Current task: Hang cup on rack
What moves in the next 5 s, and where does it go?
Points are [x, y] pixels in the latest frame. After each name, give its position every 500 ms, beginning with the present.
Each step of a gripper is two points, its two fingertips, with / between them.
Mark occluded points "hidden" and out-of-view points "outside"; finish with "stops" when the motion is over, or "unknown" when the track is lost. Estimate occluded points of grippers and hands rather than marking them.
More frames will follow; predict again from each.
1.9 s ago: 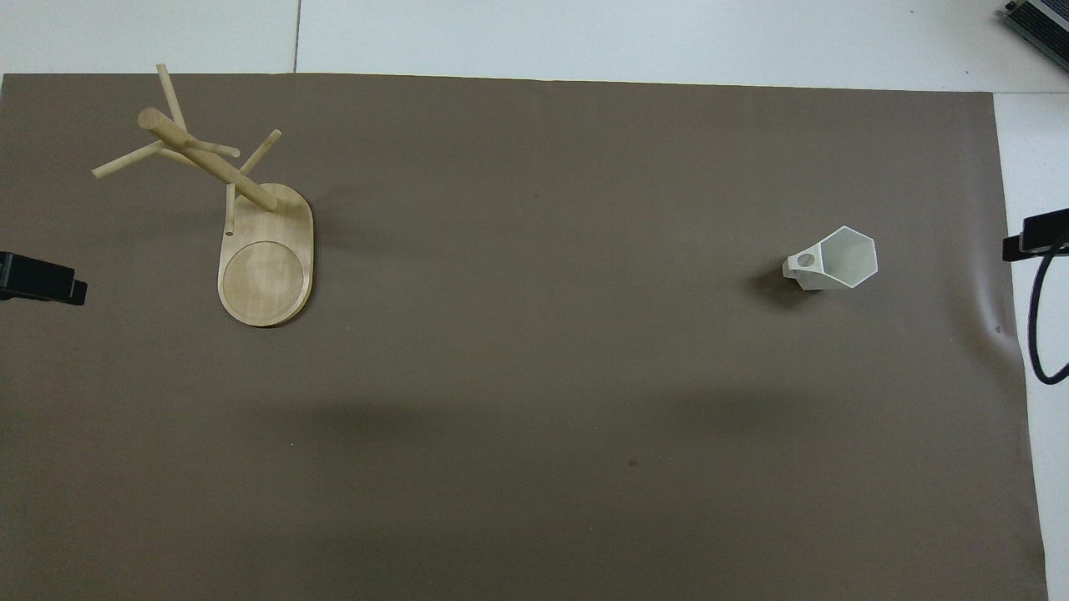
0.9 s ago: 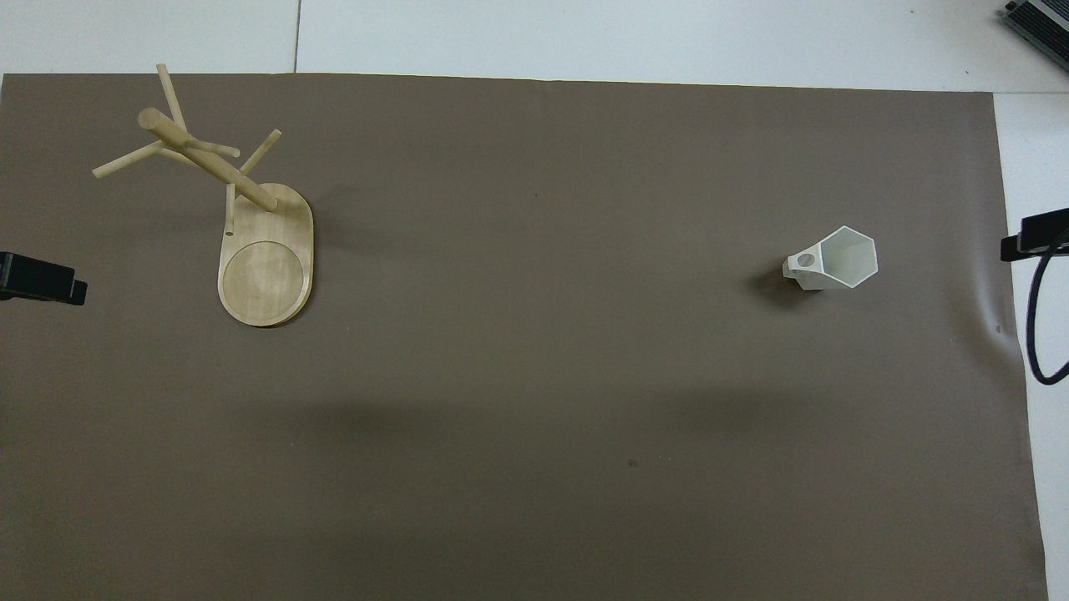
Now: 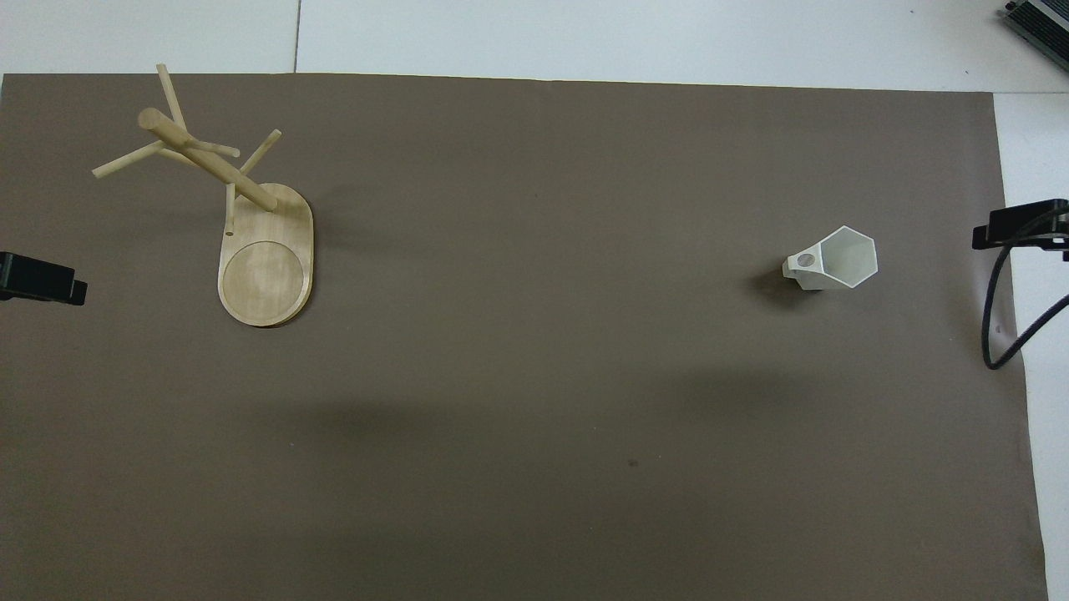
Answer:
white hexagonal cup: [832, 260] [832, 260] [832, 260] [832, 260] [832, 260] [832, 260] [832, 260] [832, 260] [832, 259] [832, 259] [850, 228]
robot's right gripper: outside/[990, 239] [1014, 255]/[936, 244] [952, 234]/[883, 229] [905, 237]/[841, 234] [894, 249]/[832, 248] [904, 249]/[842, 251] [900, 255]/[841, 257] [878, 257]/[852, 258] [866, 256]/[864, 256] [870, 248]/[868, 248] [900, 218]/[898, 218]

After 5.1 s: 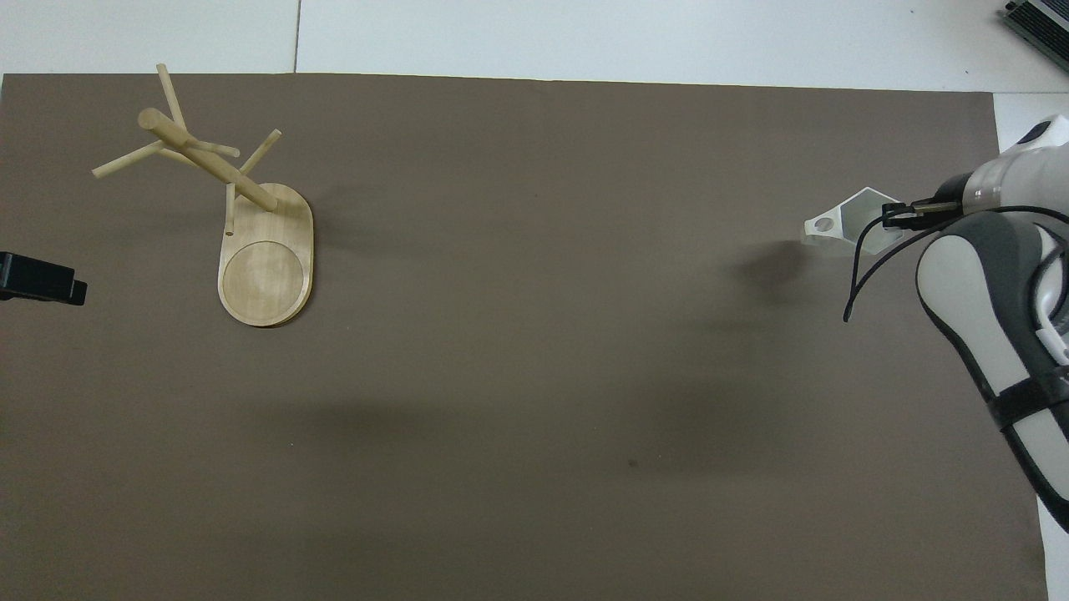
white hexagonal cup: [853, 222] [794, 177] [695, 192] [643, 208] [597, 282] [537, 278] [490, 283] [472, 284] [462, 282] stops
robot's left gripper: [73, 291]/outside [77, 291]/outside [103, 299]/[12, 287] [145, 304]/[80, 257] [241, 290]/[191, 221] [334, 308]/[290, 236] [402, 341]/[364, 264] [403, 365]/[367, 283] [422, 368]/[386, 284] [420, 357]/[385, 270] [437, 359]/[403, 270]
robot's right gripper: [899, 215]/[897, 215] [837, 183]/[836, 183] [743, 192]/[742, 191] [664, 223]/[663, 222] [637, 284]/[635, 284] [607, 278]/[606, 278] [532, 280]/[530, 280] [525, 281]/[523, 280] [509, 279]/[507, 278] stops

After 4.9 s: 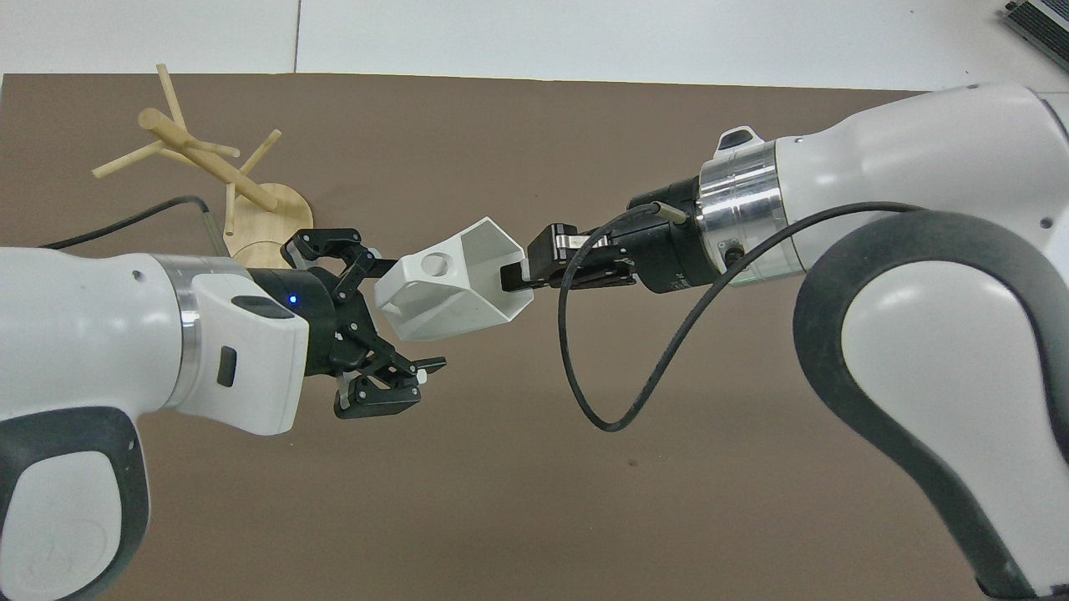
white hexagonal cup: [456, 284] [460, 292] [461, 295] [455, 290] [429, 276] [382, 268] [342, 265] [334, 258] [317, 215] [298, 194] [279, 186]
robot's left gripper: [431, 357]/[397, 268] [444, 347]/[419, 279] [443, 346]/[418, 278] [440, 343]/[414, 277] [421, 330]/[388, 270] [378, 325]/[336, 277] [347, 320]/[301, 284] [332, 296]/[285, 268] [335, 261]/[288, 241] [317, 237]/[270, 221] [301, 228]/[253, 217]
robot's right gripper: [508, 281]/[506, 280] [511, 290]/[509, 289] [511, 290]/[509, 289] [512, 288]/[505, 287] [531, 287]/[492, 279] [575, 250]/[514, 238] [668, 168]/[596, 174] [837, 134]/[761, 147] [969, 199]/[887, 208] [1026, 254]/[939, 260] outside/[994, 289]

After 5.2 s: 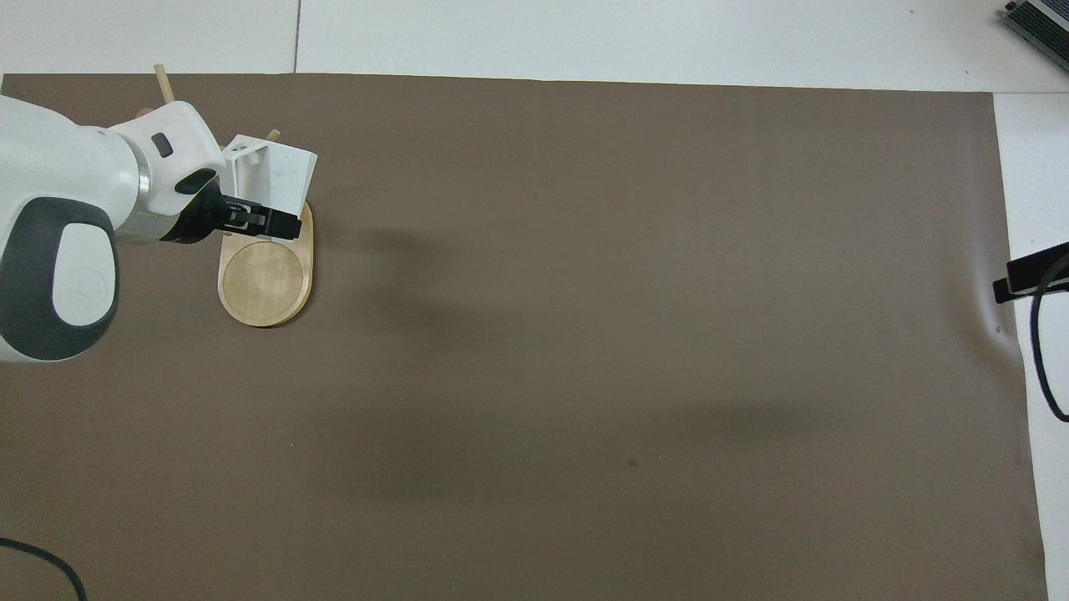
white hexagonal cup: [271, 182] [267, 179] [267, 173] [256, 164] [246, 157] [233, 160] [242, 163] stops
robot's left gripper: [295, 225]/[247, 215] [294, 217]/[247, 210] [301, 208]/[255, 208] [296, 169]/[253, 177] [283, 184]/[241, 194] [272, 187]/[231, 202] [258, 179]/[204, 202] [217, 207]/[145, 212] [169, 253]/[83, 250] [134, 269]/[41, 264] [116, 274]/[23, 272]
robot's right gripper: outside/[1004, 292] outside/[991, 286] outside/[990, 279] outside/[990, 273] outside/[984, 262] stops

